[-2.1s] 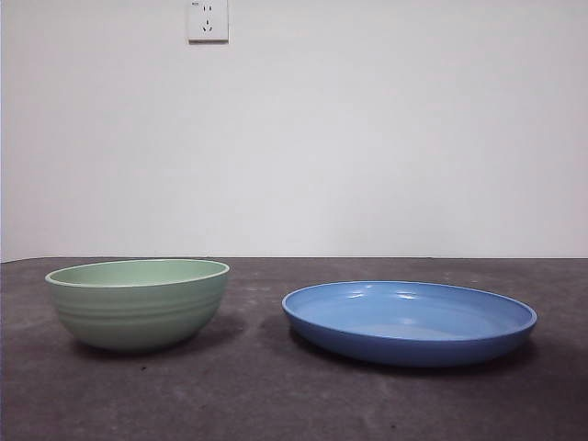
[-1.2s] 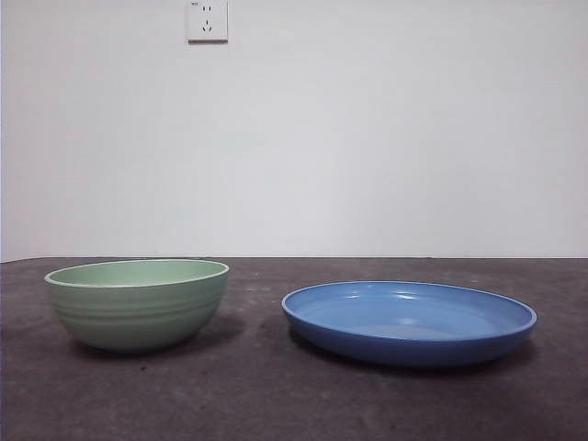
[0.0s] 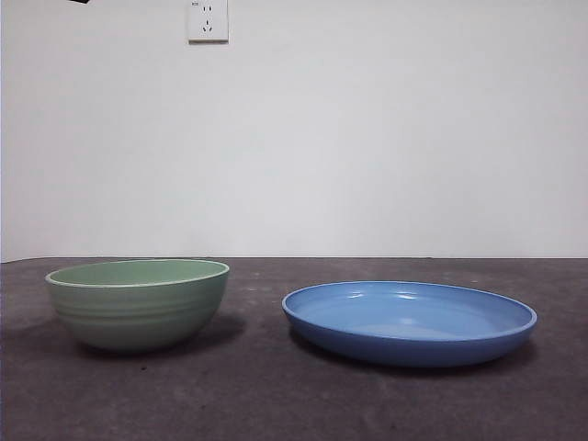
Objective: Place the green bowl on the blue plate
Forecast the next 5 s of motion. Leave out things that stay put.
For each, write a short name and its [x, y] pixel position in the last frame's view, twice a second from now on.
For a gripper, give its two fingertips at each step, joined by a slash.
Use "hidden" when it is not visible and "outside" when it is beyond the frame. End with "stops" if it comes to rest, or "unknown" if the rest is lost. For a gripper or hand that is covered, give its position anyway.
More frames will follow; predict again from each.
green bowl: [137, 304] [137, 304] [137, 304] [137, 304] [137, 304] [136, 304] [129, 299] [150, 262] [265, 229] [390, 251] [407, 294]
left gripper: [88, 1]/[142, 0] [72, 40]/[130, 0] [64, 74]/[127, 9] [46, 152]/[121, 55] [7, 275]/[105, 215] [20, 326]/[106, 277] [46, 306]/[71, 294] [69, 261]/[93, 258] [189, 219]/[207, 219] [315, 242]/[330, 240] [323, 270]/[350, 268]

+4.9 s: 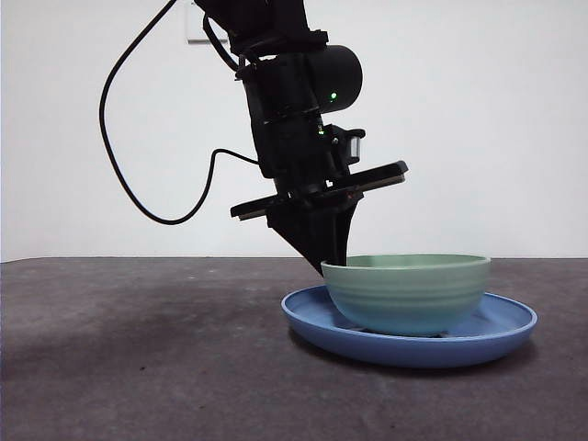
green bowl: [406, 294] [410, 294] [410, 294] [410, 294] [410, 294] [410, 294] [410, 294] [410, 294] [410, 294] [408, 292] [373, 288]
blue plate: [409, 323] [409, 323] [409, 323] [409, 323] [409, 323] [409, 323] [409, 323] [409, 323] [409, 323] [408, 324] [373, 322]
left gripper: [326, 277]/[342, 278] [311, 237]/[382, 225] [240, 71]/[307, 38] outside outside outside outside outside outside outside outside
right gripper: outside outside outside outside outside [510, 91]/[586, 142] [494, 186]/[585, 239] [511, 272]/[581, 306] [496, 294]/[541, 322] [494, 316]/[529, 322] [461, 314]/[489, 311]

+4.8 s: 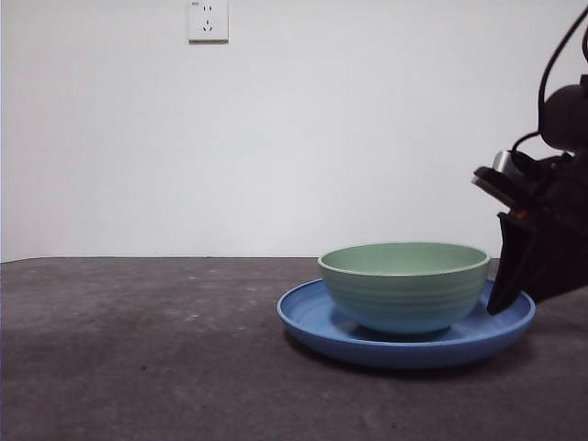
green bowl: [404, 287] [318, 291] [256, 296] [243, 299] stops
blue plate: [406, 321] [315, 325] [258, 329] stops
right gripper: [491, 312]/[521, 309] [409, 317]/[434, 314] [352, 308]/[389, 320] [386, 236]/[466, 268] outside outside outside outside outside outside outside

